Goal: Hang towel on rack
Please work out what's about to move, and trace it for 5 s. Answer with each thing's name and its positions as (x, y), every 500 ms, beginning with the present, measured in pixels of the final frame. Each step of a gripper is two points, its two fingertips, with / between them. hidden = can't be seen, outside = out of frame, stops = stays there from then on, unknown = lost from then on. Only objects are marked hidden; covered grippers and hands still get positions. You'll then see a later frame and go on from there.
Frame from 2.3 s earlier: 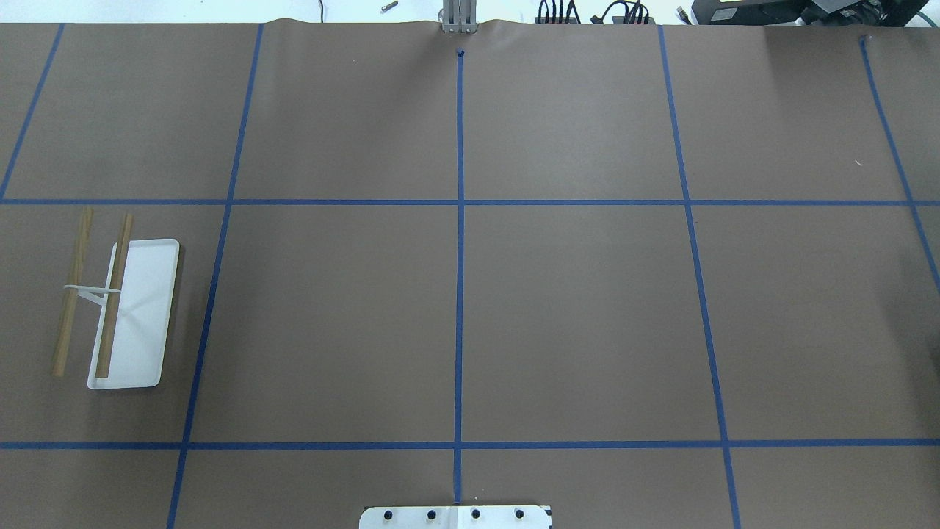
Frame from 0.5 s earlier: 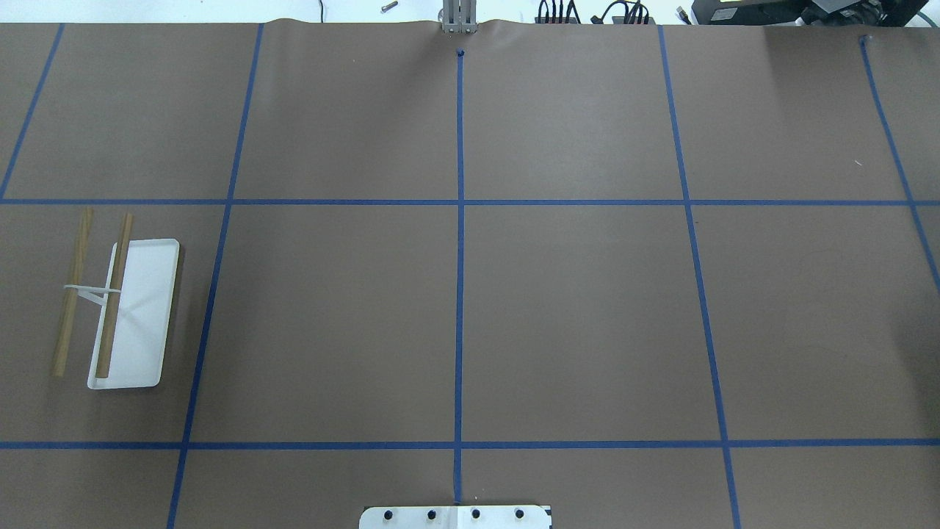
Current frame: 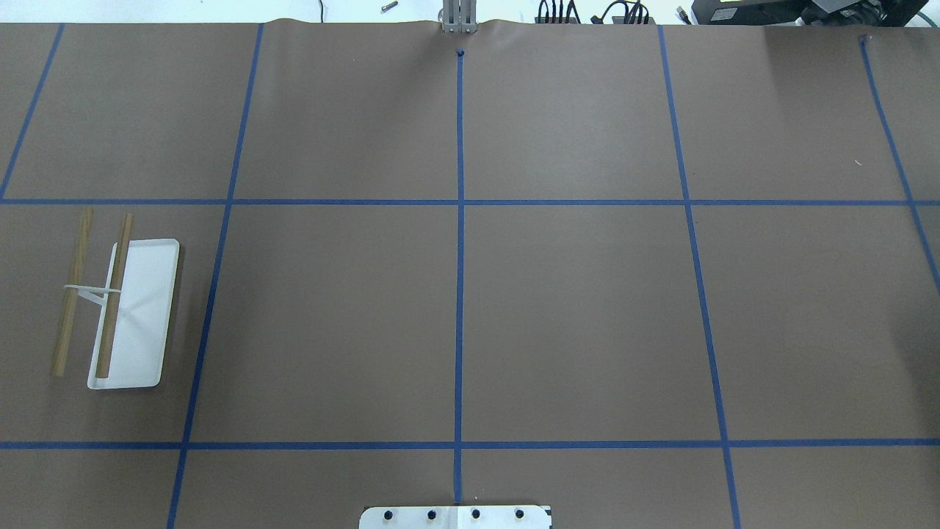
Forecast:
blue and grey towel: hidden hidden hidden hidden hidden hidden (926, 305) (871, 223) (753, 174) (663, 198) (581, 237)
robot's left gripper: outside outside outside outside outside outside outside outside outside (136, 101)/(194, 74) (285, 127)/(341, 87)
robot's right gripper: outside outside outside outside outside outside outside (939, 167)/(939, 167) (840, 102)/(840, 102) (715, 128)/(715, 128) (629, 199)/(630, 199)

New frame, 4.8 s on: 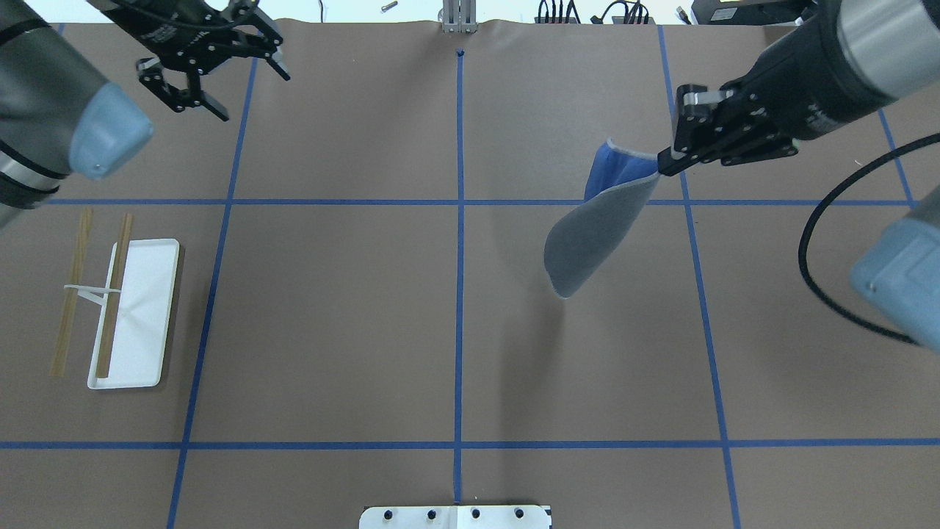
blue and grey towel: (598, 217) (561, 261) (508, 293) (494, 298) (499, 286) (501, 271) (507, 255) (516, 243) (511, 245) (519, 245) (500, 243)
robot's left gripper: (226, 114)/(283, 78) (337, 143)/(392, 99) (420, 177)/(476, 135) (440, 191)/(494, 150) (437, 192)/(491, 151) (435, 193)/(489, 152) (439, 204)/(492, 164) (444, 221)/(495, 184) (447, 222)/(493, 189) (471, 209)/(476, 206) (468, 197)/(469, 196)
robot's right gripper: (663, 164)/(664, 164) (594, 219)/(594, 219) (522, 255)/(523, 255) (508, 262)/(508, 262) (521, 249)/(521, 249) (542, 222)/(542, 222) (537, 207)/(538, 207) (532, 195)/(532, 195) (532, 194)/(532, 194) (535, 196)/(535, 196) (545, 208)/(548, 207)

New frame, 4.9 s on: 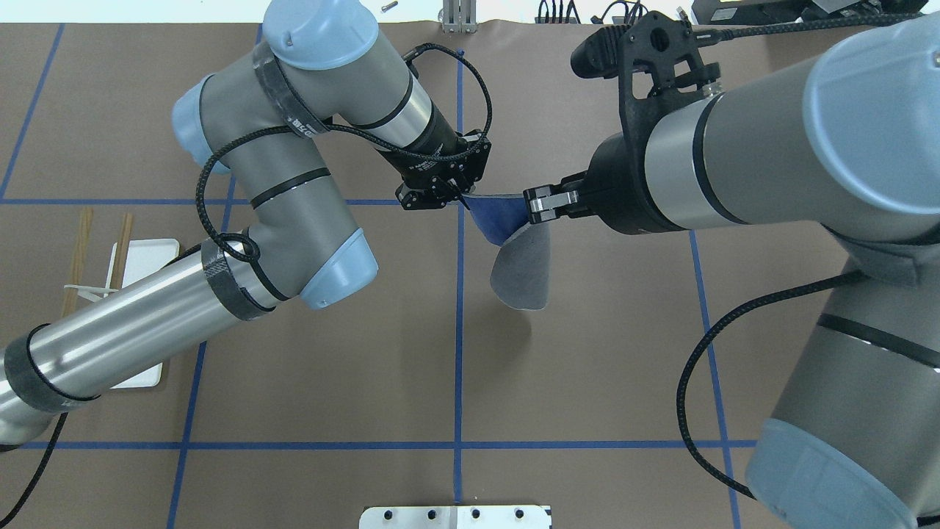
blue and grey towel: (513, 245) (446, 234) (379, 223) (279, 212) (165, 236) (111, 258) (97, 265) (97, 267) (104, 269) (112, 269) (112, 269)
robot's left gripper: (470, 202)/(471, 202) (435, 175)/(435, 174) (352, 181)/(353, 181) (253, 167)/(253, 167) (129, 197)/(130, 196) (27, 236)/(28, 236) outside outside outside outside outside
robot's right gripper: (541, 203)/(542, 203) (576, 229)/(629, 216) (669, 213)/(748, 204) (741, 164)/(818, 160) (787, 139)/(859, 135) (794, 139)/(865, 134) (800, 139)/(871, 135) (803, 140)/(873, 136) (806, 141)/(877, 137) (834, 166)/(905, 164) (929, 158)/outside

